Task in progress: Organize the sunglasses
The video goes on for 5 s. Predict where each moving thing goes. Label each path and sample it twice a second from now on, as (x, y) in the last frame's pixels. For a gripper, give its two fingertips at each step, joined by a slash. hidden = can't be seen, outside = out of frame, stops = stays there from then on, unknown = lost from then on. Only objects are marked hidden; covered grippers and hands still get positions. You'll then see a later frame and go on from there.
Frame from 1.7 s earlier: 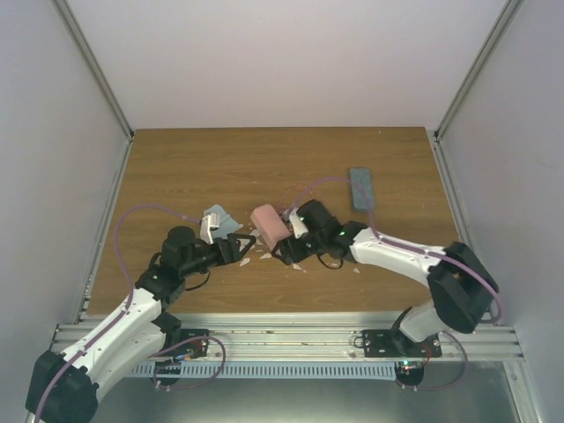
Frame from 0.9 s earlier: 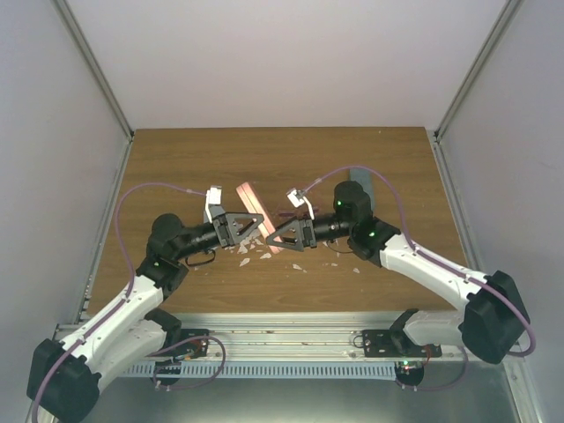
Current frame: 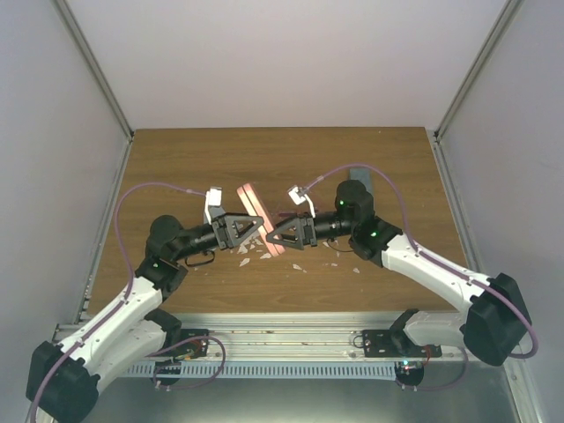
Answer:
pink glasses case: (261, 219) (262, 223) (266, 219) (271, 219) (277, 231) (290, 254) (295, 252) (300, 247) (302, 244) (298, 250) (307, 251)
robot's left gripper: (260, 217)/(262, 219) (258, 221)/(262, 223) (250, 220)/(256, 221) (243, 228)/(253, 226) (240, 238)/(254, 233) (251, 248)/(265, 243) (262, 248)/(276, 243) (258, 251)/(273, 247) (251, 245)/(266, 243) (244, 254)/(259, 253) (240, 254)/(256, 251)
robot's right gripper: (267, 237)/(269, 233) (271, 241)/(272, 236) (282, 226)/(285, 223) (282, 224)/(287, 223) (283, 239)/(295, 240) (295, 255)/(304, 260) (296, 253)/(310, 257) (303, 232)/(326, 229) (288, 255)/(307, 253) (264, 270)/(285, 266) (285, 267)/(300, 264)

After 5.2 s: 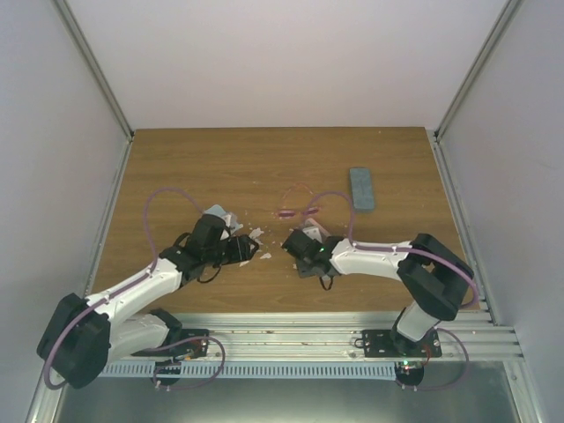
pink glasses case: (317, 248) (337, 240) stops
light blue cleaning cloth: (219, 227) (219, 227) (219, 227) (220, 227) (231, 243) (240, 260) (247, 264) (257, 266) (268, 267) stops
robot's left gripper: (241, 249)/(258, 245) (227, 231)/(245, 225) (204, 240)/(215, 234) (212, 241)/(212, 241) (233, 251)/(233, 251) (231, 276)/(241, 272) (211, 254)/(223, 248) (217, 252)/(229, 247) (238, 252)/(250, 248) (245, 271)/(254, 267) (260, 297)/(269, 293)
robot's right gripper: (305, 264)/(319, 260) (318, 258)/(338, 253) (284, 250)/(299, 246) (277, 250)/(291, 246) (276, 249)/(289, 246) (258, 260)/(271, 254) (253, 259)/(260, 255) (263, 263)/(263, 263) (298, 266)/(298, 266) (303, 269)/(303, 269) (298, 273)/(298, 273)

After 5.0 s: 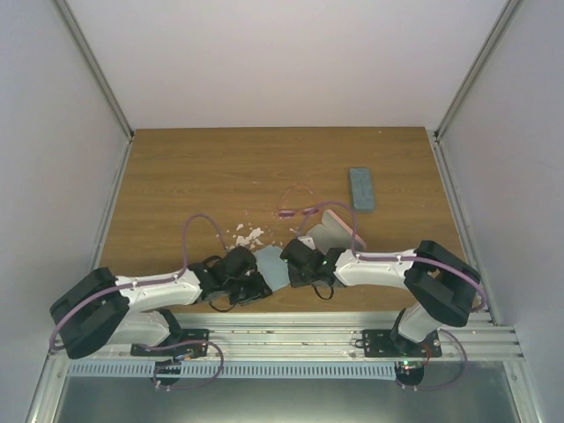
light blue cleaning cloth: (272, 267) (273, 267) (274, 266) (274, 265) (272, 253) (269, 241) (269, 255) (269, 270) (272, 271) (277, 268) (281, 265)
robot's left gripper: (261, 296)/(271, 292) (272, 286)/(279, 284) (267, 283)/(278, 278) (271, 281)/(274, 279) (258, 261)/(259, 261) (249, 244)/(250, 244) (248, 287)/(250, 286) (243, 286)/(251, 282) (249, 269)/(254, 267) (253, 267)/(258, 265) (267, 276)/(270, 275)
robot's right gripper: (298, 273)/(298, 273) (298, 273)/(298, 273) (297, 274)/(298, 274) (296, 274)/(296, 274) (288, 249)/(288, 249) (287, 237)/(287, 237) (289, 275)/(289, 275) (290, 279)/(300, 277) (281, 256)/(283, 256) (296, 251)/(298, 251) (294, 251)/(301, 250)

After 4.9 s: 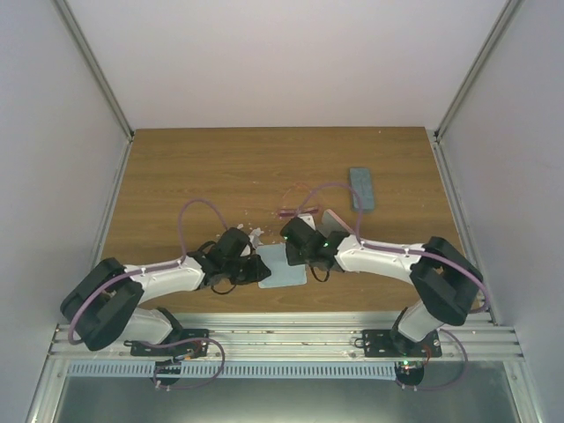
robot's left gripper: (267, 274)/(270, 273) (259, 290)/(263, 289) (250, 258)/(261, 255) (253, 250)/(263, 249) (258, 247)/(264, 246) (262, 246)/(263, 246) (263, 243)/(264, 243) (260, 256)/(260, 256) (259, 262)/(259, 262) (261, 266)/(261, 266) (260, 267)/(260, 267)
robot's right gripper: (292, 249)/(300, 248) (301, 262)/(309, 261) (296, 248)/(308, 246) (295, 242)/(301, 241) (294, 243)/(297, 243) (295, 243)/(296, 243) (295, 239)/(295, 239) (301, 254)/(301, 254) (298, 256)/(299, 256) (299, 259)/(299, 259) (298, 264)/(299, 264)

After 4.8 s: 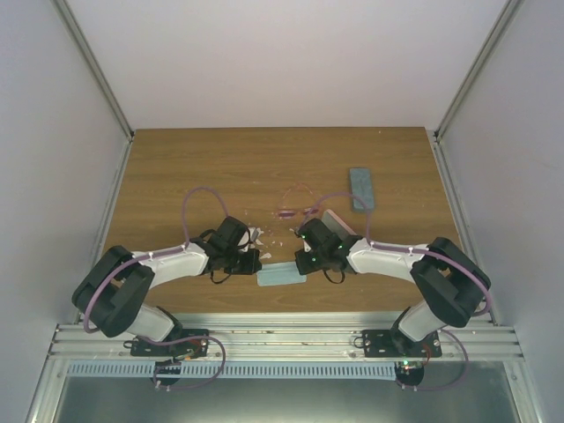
robot's left gripper: (260, 267)/(260, 267) (261, 271)/(266, 271) (260, 271)/(267, 270) (265, 284)/(268, 283) (265, 282)/(268, 281) (265, 272)/(266, 271) (265, 270)/(266, 270) (259, 270)/(266, 268) (252, 275)/(261, 273) (257, 273)/(264, 271) (261, 271)/(266, 270)
robot's right gripper: (298, 262)/(299, 262) (291, 274)/(298, 271) (292, 275)/(301, 272) (289, 281)/(295, 280) (302, 271)/(310, 270) (283, 267)/(289, 266) (298, 263)/(305, 262) (304, 261)/(316, 259) (302, 270)/(310, 268) (300, 270)/(304, 269) (301, 270)/(302, 270)

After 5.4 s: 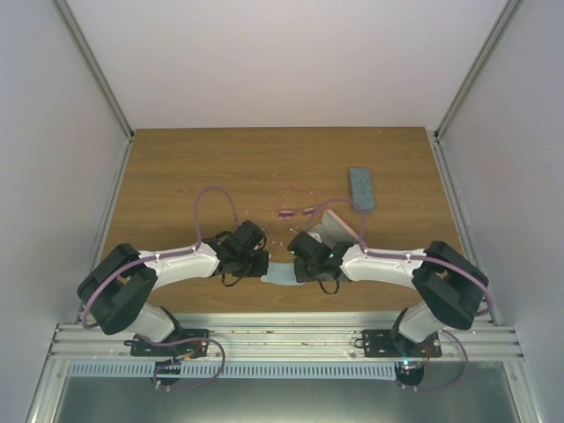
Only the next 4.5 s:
light blue cleaning cloth: (285, 273) (312, 252) (327, 244) stops
robot's left gripper: (266, 268)/(266, 268) (300, 234)/(300, 234) (322, 225)/(322, 225) (320, 232)/(320, 232) (318, 232)/(321, 233) (318, 226)/(322, 228) (322, 239)/(323, 239) (318, 235)/(321, 236) (292, 203)/(303, 204) (270, 203)/(281, 203)
robot's right gripper: (303, 269)/(304, 269) (326, 256)/(326, 256) (348, 252)/(348, 252) (348, 257)/(348, 257) (345, 258)/(352, 261) (344, 250)/(350, 252) (338, 257)/(342, 258) (341, 263)/(346, 264) (340, 241)/(352, 245) (337, 242)/(353, 246)

